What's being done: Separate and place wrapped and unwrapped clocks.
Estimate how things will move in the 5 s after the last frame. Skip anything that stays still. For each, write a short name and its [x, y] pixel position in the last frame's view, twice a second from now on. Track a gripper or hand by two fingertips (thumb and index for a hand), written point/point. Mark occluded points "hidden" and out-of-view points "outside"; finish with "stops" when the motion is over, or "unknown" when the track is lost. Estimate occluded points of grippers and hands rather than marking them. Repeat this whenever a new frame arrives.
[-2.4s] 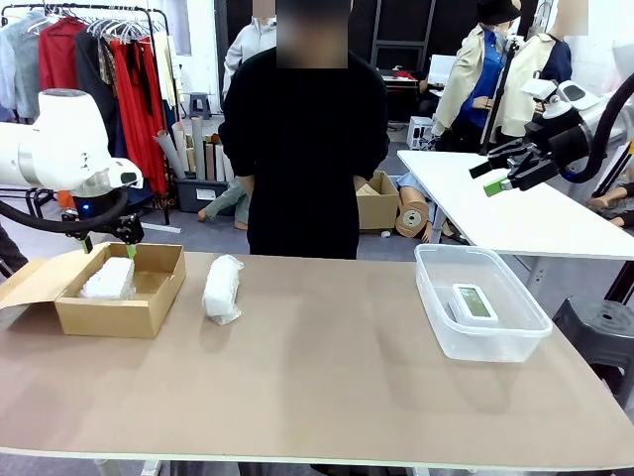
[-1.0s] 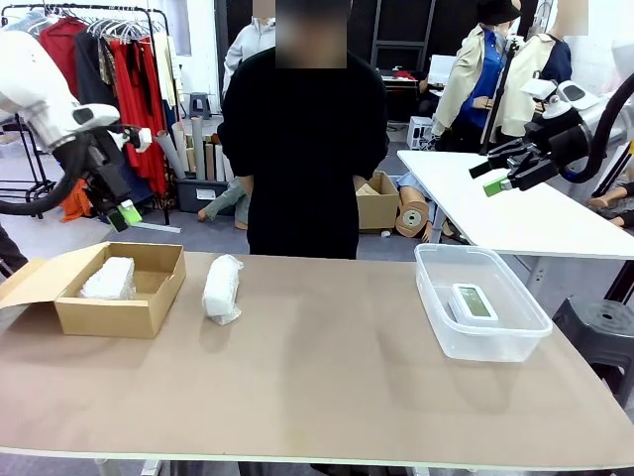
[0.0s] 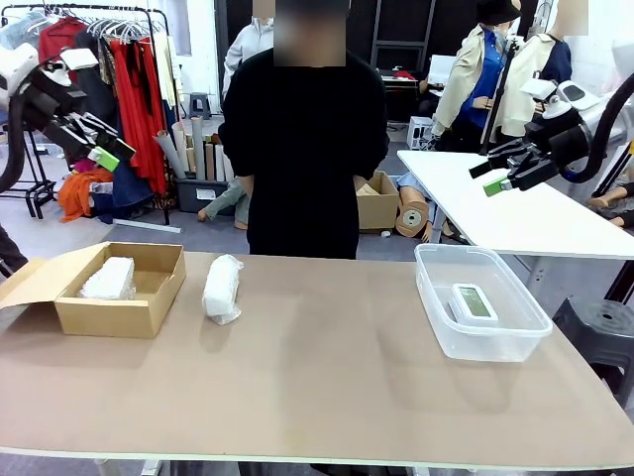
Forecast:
hand on the left: outside outside outside outside outside outside [275, 239]/[271, 250] [267, 216]/[260, 231] [248, 220]/[234, 236] [248, 225]/[234, 243] [248, 219]/[235, 235]
robot's left gripper: [116, 166]/[133, 155] [117, 166]/[134, 155] [129, 182]/[143, 161] [138, 184]/[149, 163] stops

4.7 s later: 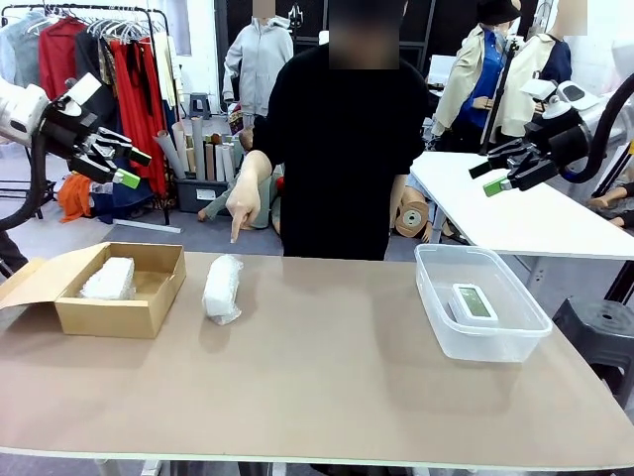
hand on the left: [248, 224]/[233, 242] [249, 215]/[237, 231] stops
robot's left gripper: [138, 183]/[149, 162] [138, 183]/[149, 162] [138, 183]/[149, 162] [138, 183]/[149, 162] [138, 183]/[149, 162] [147, 185]/[152, 168] [177, 218]/[174, 197] [181, 223]/[179, 202] [180, 237]/[166, 216] [219, 254]/[186, 244] [232, 251]/[197, 246]

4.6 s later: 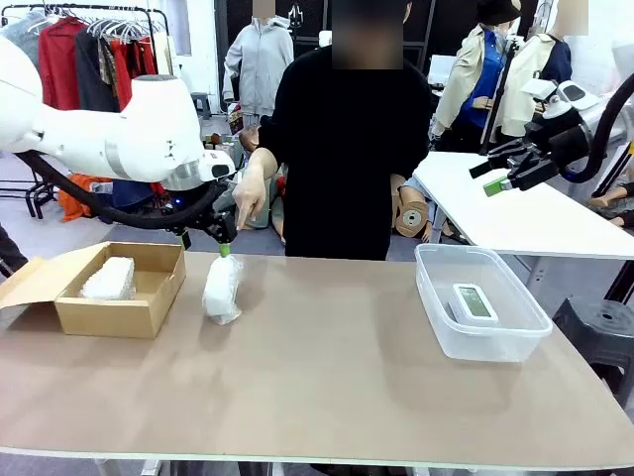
bubble-wrapped clock: [222, 289] [222, 289] [222, 289] [222, 289] [222, 289] [222, 289] [221, 290] [219, 286] [223, 262] [232, 221] [238, 182]
hand on the left: [253, 217]/[239, 229] [252, 218]/[239, 229] [252, 218]/[239, 229] [253, 219]/[239, 230] [253, 219]/[240, 230] [254, 220]/[242, 231] [256, 220]/[244, 232] [276, 223]/[268, 230] [284, 241]/[277, 241] outside outside
robot's left gripper: [224, 255]/[190, 247] [233, 252]/[197, 247] [233, 253]/[198, 248] [242, 266]/[205, 264] [243, 274]/[207, 273] [243, 281]/[206, 280] [237, 291]/[207, 289] [232, 288]/[212, 286] [235, 262]/[214, 261] [244, 221]/[223, 219] [253, 171]/[232, 167]

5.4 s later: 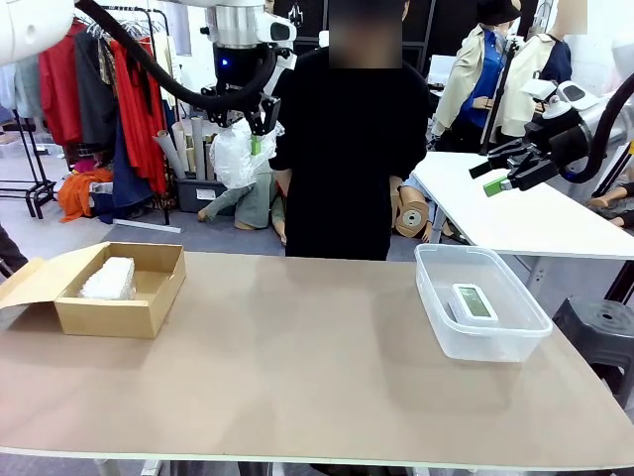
bubble-wrapped clock: [242, 153] [242, 153] [242, 153] [242, 153] [242, 153] [235, 165] [205, 186] [167, 200] [148, 206] [144, 208] [133, 213]
robot's left gripper: [256, 153]/[234, 147] [257, 153]/[235, 148] [257, 153]/[235, 148] [257, 153]/[235, 148] [257, 153]/[235, 148] [253, 162]/[230, 156] [223, 186]/[200, 178] [182, 201]/[157, 195] [158, 206]/[131, 201] [160, 208]/[133, 203] [150, 211]/[123, 205]

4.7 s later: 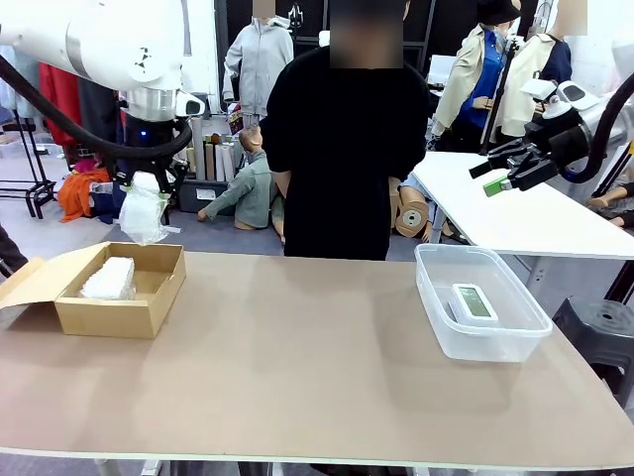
bubble-wrapped clock: [145, 208] [129, 218] [131, 237] [133, 252] [139, 264] [140, 273] [140, 278] stops
robot's left gripper: [160, 208]/[133, 203] [143, 216]/[117, 210] [147, 233]/[122, 228] [147, 249]/[124, 245] [154, 260]/[131, 257] [155, 270]/[132, 268] [155, 280]/[133, 278] [155, 288]/[133, 286] [153, 291]/[130, 290] [156, 288]/[127, 286] [162, 278]/[121, 275]

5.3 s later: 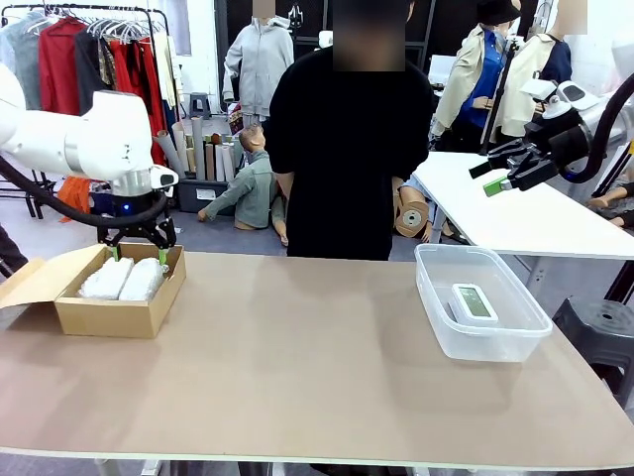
robot's left gripper: [161, 262]/[120, 260] [158, 245]/[116, 242] [159, 246]/[117, 243] [158, 246]/[116, 243] [164, 221]/[133, 224] [175, 176]/[160, 171] [176, 174]/[168, 162] [177, 181]/[176, 169] [163, 186]/[177, 169] [172, 171]/[184, 151] [174, 172]/[185, 152]

